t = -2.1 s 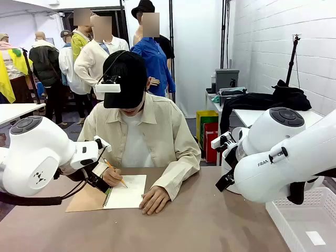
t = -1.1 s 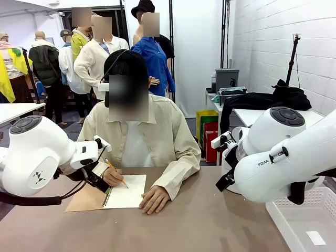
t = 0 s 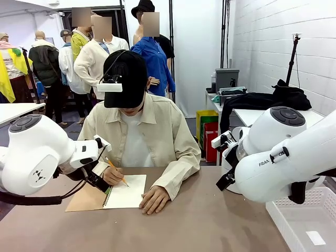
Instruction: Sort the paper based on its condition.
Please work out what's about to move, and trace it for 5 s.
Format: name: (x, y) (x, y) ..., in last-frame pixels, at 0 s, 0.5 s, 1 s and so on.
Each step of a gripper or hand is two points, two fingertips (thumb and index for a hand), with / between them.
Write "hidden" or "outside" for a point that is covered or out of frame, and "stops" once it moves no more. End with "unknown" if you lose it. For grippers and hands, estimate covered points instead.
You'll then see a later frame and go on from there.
robot's left gripper: (110, 193)/(94, 182) (108, 188)/(94, 179) (96, 176)/(83, 168) (97, 177)/(84, 169) (94, 174)/(83, 166) (81, 147)/(73, 141) (60, 128)/(52, 121) (49, 120)/(39, 112) (49, 120)/(39, 113) (49, 120)/(39, 112) (47, 115)/(38, 109)
robot's right gripper: (238, 178)/(220, 190) (243, 158)/(225, 171) (247, 154)/(230, 170) (247, 153)/(231, 169) (220, 161)/(204, 173) (212, 139)/(196, 150) (219, 110)/(203, 117) (224, 106)/(207, 114) (224, 107)/(208, 115) (224, 107)/(208, 115) (219, 104)/(202, 110)

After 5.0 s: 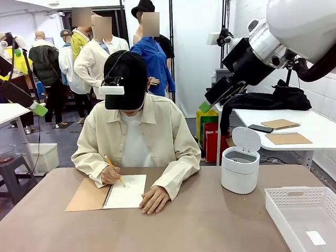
white notebook paper sheet: (126, 191) (125, 192) (125, 191) (125, 190) (126, 188) (127, 186) (128, 183) (135, 173) (135, 174) (128, 169) (120, 169)
orange pencil: (115, 171) (86, 183) (96, 187) (98, 188) (99, 189) (99, 190) (99, 190) (99, 190) (101, 186) (108, 169) (98, 168)
hand on the left: (120, 175)/(119, 179) (88, 189)/(84, 198) (99, 194)/(95, 203) (101, 195)/(98, 204) (102, 196)/(97, 205) (103, 196)/(97, 206) (103, 196)/(97, 206) (103, 196)/(97, 206) (106, 191)/(101, 200) (116, 167)/(116, 178) (104, 166)/(106, 172)
hand on the right: (142, 196)/(140, 207) (127, 197)/(128, 210) (129, 195)/(126, 205) (131, 194)/(127, 201) (132, 188)/(127, 194) (133, 182)/(131, 188) (135, 177)/(136, 184) (149, 172)/(146, 179) (147, 174)/(147, 180) (140, 171)/(142, 177) (134, 167)/(133, 172)
robot's right gripper: (219, 104)/(202, 110) (213, 103)/(194, 109) (210, 104)/(191, 110) stops

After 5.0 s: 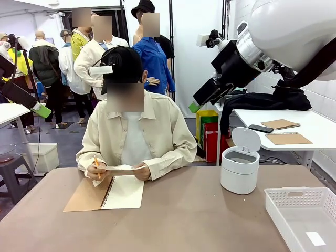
white notebook paper sheet: (120, 169) (138, 167) (157, 165) (175, 162) (178, 164) (180, 165) stops
orange pencil: (98, 168) (97, 169) (96, 169) (94, 170) (108, 173) (118, 176) stops
hand on the left: (104, 166)/(106, 172) (102, 167)/(104, 173) (100, 167)/(103, 174) (97, 168)/(102, 175) (111, 174)/(113, 179) (122, 178)/(121, 183) (123, 179)/(122, 184) (124, 180)/(123, 184) (126, 181)/(125, 185) (125, 180)/(124, 185) (123, 179)/(122, 184)
hand on the right: (134, 167)/(133, 172) (147, 166)/(145, 171) (160, 165)/(156, 170) (173, 164)/(168, 169) stops
robot's right gripper: (210, 104)/(192, 110) (210, 104)/(192, 110) (210, 104)/(192, 110) (210, 104)/(192, 110) (211, 108)/(192, 113) (219, 132)/(198, 122) (214, 144)/(195, 128) (210, 152)/(192, 132) (205, 167)/(189, 146) (197, 175)/(183, 152) (190, 176)/(179, 157)

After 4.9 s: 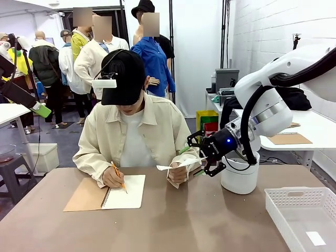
white notebook paper sheet: (182, 164) (182, 164) (182, 164) (182, 165) (185, 163) (192, 157) (215, 162) (263, 181) (289, 196) (300, 207) (308, 216)
robot's right gripper: (192, 177)/(179, 155) (185, 172)/(180, 163) (182, 167)/(182, 167) (181, 167)/(181, 167) (181, 167)/(181, 167) (183, 156)/(183, 155) (216, 159)/(216, 159) (266, 186)/(266, 186) (304, 193)/(304, 193) (314, 210)/(314, 210) (310, 216)/(309, 216)

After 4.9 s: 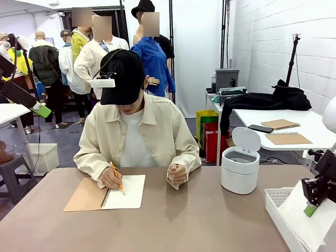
white notebook paper sheet: (308, 216) (308, 215) (306, 218) (310, 228) (314, 236) stops
white notebook paper sheet: (125, 192) (125, 192) (125, 192) (125, 192) (125, 191) (125, 191) (125, 190) (126, 187) (127, 183) (130, 178) (135, 173)
orange pencil: (118, 178) (117, 177) (116, 176) (117, 177) (116, 178) (108, 182) (101, 186) (98, 188) stops
hand on the left: (122, 180)/(120, 185) (121, 179)/(120, 184) (120, 178)/(119, 184) (121, 179)/(120, 184) (120, 180)/(118, 186) (112, 187)/(109, 194) (105, 193)/(100, 202) (102, 196)/(96, 205) stops
hand on the right: (173, 166)/(168, 171) (173, 166)/(168, 171) (173, 166)/(168, 171) (173, 166)/(168, 171) (170, 168)/(165, 173) (154, 177)/(149, 184) (138, 187)/(134, 194) (135, 187)/(130, 194) (139, 181)/(134, 188) (145, 177)/(139, 183) (151, 173)/(145, 180)
robot's right gripper: (309, 216)/(309, 216) (310, 216)/(310, 216) (326, 213)/(310, 210) (335, 174)/(306, 173) (270, 151)/(250, 151) (219, 131)/(205, 134) (197, 112)/(185, 116) (189, 101)/(176, 104) (196, 100)/(183, 105) stops

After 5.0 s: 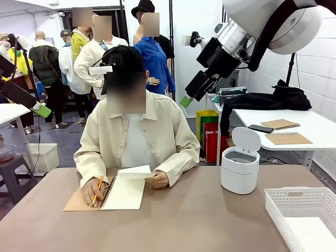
white notebook paper sheet: (135, 173) (135, 174) (135, 174) (126, 172) (118, 169) (121, 174) (149, 187) (169, 160) (173, 160) (175, 160) (176, 159)
orange pencil: (98, 190) (98, 190) (101, 180) (100, 178) (99, 176) (98, 175) (96, 174) (97, 175) (98, 176) (101, 177) (108, 177)
hand on the left: (102, 196)/(96, 205) (102, 196)/(96, 205) (106, 184)/(102, 192) (104, 179)/(105, 187) (102, 175)/(107, 182) (100, 174)/(104, 180) (100, 173)/(96, 178) (100, 174)/(98, 179) (102, 175)/(100, 180) (105, 176)/(105, 181) (111, 178)/(112, 183)
hand on the right: (151, 173)/(145, 180) (150, 174)/(146, 181) (150, 174)/(145, 181) (143, 170)/(142, 176) (138, 167)/(138, 173) (138, 169)/(138, 175) (154, 176)/(158, 181) (165, 156)/(165, 166) (166, 158)/(164, 166) stops
robot's right gripper: (196, 101)/(183, 106) (196, 101)/(183, 106) (196, 101)/(183, 106) (196, 101)/(183, 106) (196, 101)/(183, 106) (196, 101)/(183, 106) (196, 101)/(183, 106) (196, 101)/(183, 106) (196, 101)/(183, 106) (196, 101)/(183, 106) (202, 112)/(187, 112)

